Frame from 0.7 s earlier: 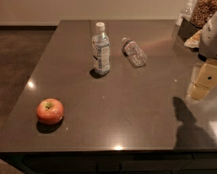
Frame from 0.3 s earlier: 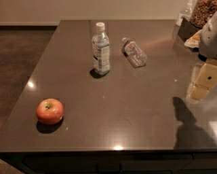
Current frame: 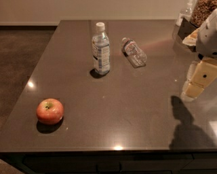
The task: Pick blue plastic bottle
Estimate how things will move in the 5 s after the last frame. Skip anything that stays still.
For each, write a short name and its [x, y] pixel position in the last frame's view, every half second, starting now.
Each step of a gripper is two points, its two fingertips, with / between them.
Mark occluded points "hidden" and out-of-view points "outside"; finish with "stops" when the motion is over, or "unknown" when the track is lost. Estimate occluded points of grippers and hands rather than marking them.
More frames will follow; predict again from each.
blue-labeled plastic bottle with white cap: [101, 50] [101, 50] [101, 50] [101, 50] [101, 50] [101, 50] [100, 50] [99, 50] [98, 49] [97, 39] [95, 28]
robot gripper: [186, 99]/[184, 42] [165, 89]/[170, 38] [145, 81]/[155, 35] [125, 75]/[140, 33] [106, 68]/[124, 31] [94, 64]/[114, 30] [92, 59]/[104, 36] [91, 54]/[96, 41] [91, 52]/[96, 39] [90, 42]/[95, 29] [88, 30]/[93, 16]

